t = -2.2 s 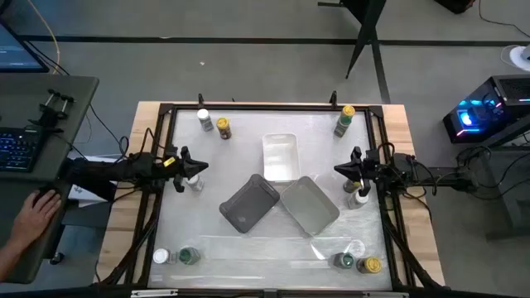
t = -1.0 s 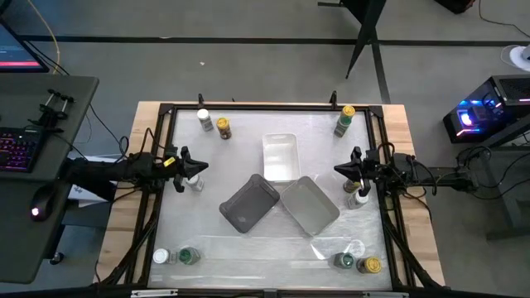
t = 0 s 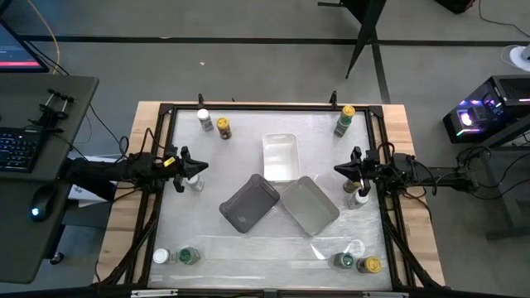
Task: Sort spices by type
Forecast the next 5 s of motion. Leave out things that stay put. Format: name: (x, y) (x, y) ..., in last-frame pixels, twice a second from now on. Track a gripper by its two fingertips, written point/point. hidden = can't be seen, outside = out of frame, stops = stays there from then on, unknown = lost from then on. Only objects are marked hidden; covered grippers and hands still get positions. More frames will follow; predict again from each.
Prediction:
robot's left gripper: (209, 166)/(209, 166) (209, 166)/(209, 166) (208, 163)/(208, 163) (195, 148)/(196, 154) (185, 168)/(184, 183) (197, 170)/(191, 185) (200, 170)/(193, 183) (197, 173)/(191, 187) (196, 175)/(192, 188) (195, 177)/(192, 185) (226, 174)/(222, 184)

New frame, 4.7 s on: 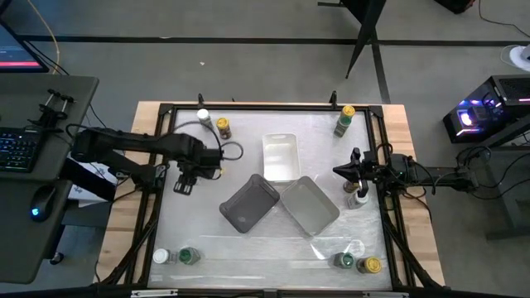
white-capped spice bottle: (193, 176) hidden hidden hidden hidden (232, 207) stops
robot's left gripper: (196, 169)/(193, 178) (227, 195)/(220, 204) (237, 202)/(229, 208) (236, 201)/(224, 209) (236, 193)/(225, 203) (220, 139)/(220, 154) (207, 102)/(214, 114) (200, 103)/(207, 112) (201, 108)/(207, 117) (201, 114)/(207, 122) (201, 116)/(209, 124)

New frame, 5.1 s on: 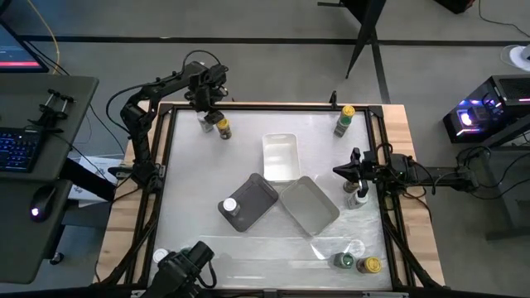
white-capped spice bottle: (205, 120) (203, 123) (214, 101) (241, 181) (247, 191) (246, 195) (245, 197) (243, 201) (243, 201) hidden hidden
robot's left gripper: (201, 116)/(209, 123) (199, 120)/(204, 126) (207, 101)/(213, 108) (237, 174)/(233, 184) (246, 181)/(240, 189) (245, 186)/(240, 195) (241, 191)/(237, 200) (241, 194)/(237, 203) (245, 194)/(238, 203) (240, 193)/(234, 201) (242, 192)/(233, 203)

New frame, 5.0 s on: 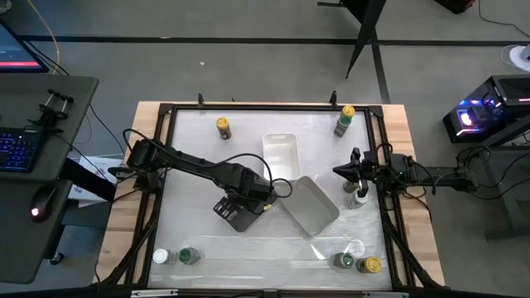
robot's left gripper: (242, 192)/(233, 203) (251, 181)/(243, 195) (254, 188)/(254, 188) (250, 189)/(250, 189) (249, 191)/(249, 191) (246, 194)/(246, 194) (245, 200)/(245, 200) (248, 188)/(248, 188) (250, 156)/(250, 156) (243, 136)/(243, 136) (241, 124)/(241, 124)
robot's right gripper: (333, 169)/(333, 169) (333, 169)/(333, 169) (333, 169)/(333, 169) (333, 169)/(333, 169) (333, 169)/(333, 169) (333, 169)/(333, 169) (333, 169)/(333, 169) (333, 169)/(333, 169) (333, 169)/(333, 169) (345, 145)/(345, 145) (367, 121)/(367, 121)

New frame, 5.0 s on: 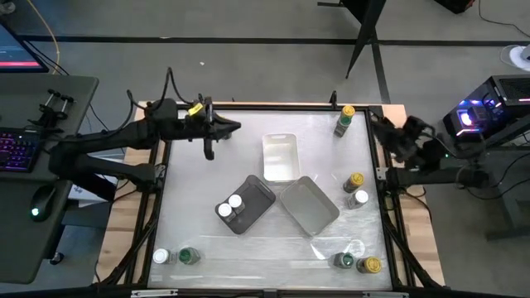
yellow-capped brown spice bottle: (353, 183) (353, 183) (353, 183) (353, 183) (353, 183) (353, 183) (353, 181) (352, 180) (348, 181) (339, 172) (330, 167)
robot's right gripper: (367, 121)/(367, 121) (339, 150)/(342, 148) (354, 192)/(368, 188) (354, 199)/(367, 195) (354, 198)/(367, 193) (356, 198)/(371, 199) (352, 196)/(365, 200) (352, 195)/(365, 199) (344, 206)/(357, 208) (347, 215)/(361, 217) (350, 203)/(363, 206)

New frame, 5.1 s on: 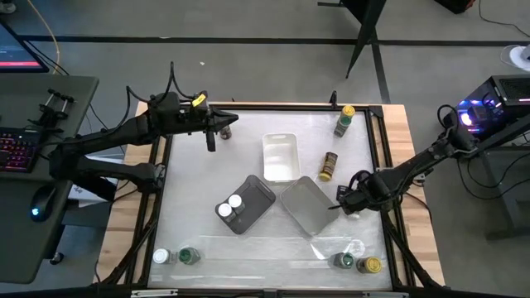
white-capped spice bottle: (354, 208) (353, 209) (343, 191) (318, 144) (304, 120) (296, 106) (296, 105) (292, 111) (272, 139) (252, 167) hidden
robot's left gripper: (238, 117)/(238, 117) (238, 116)/(238, 117) (237, 110)/(239, 117) (259, 121)/(259, 131) (284, 119)/(283, 134) (290, 111)/(289, 124) (297, 108)/(296, 118) (296, 107)/(296, 114) (281, 100)/(281, 108) (251, 156)/(250, 167) (259, 178)/(252, 186)
robot's right gripper: (349, 202)/(363, 205) (348, 202)/(361, 206) (355, 204)/(366, 204) (312, 145)/(320, 146) (292, 103)/(294, 106) (292, 97)/(291, 103) (293, 95)/(291, 102) (293, 95)/(290, 103) (320, 79)/(316, 88) (345, 88)/(347, 92) (332, 100)/(339, 102)

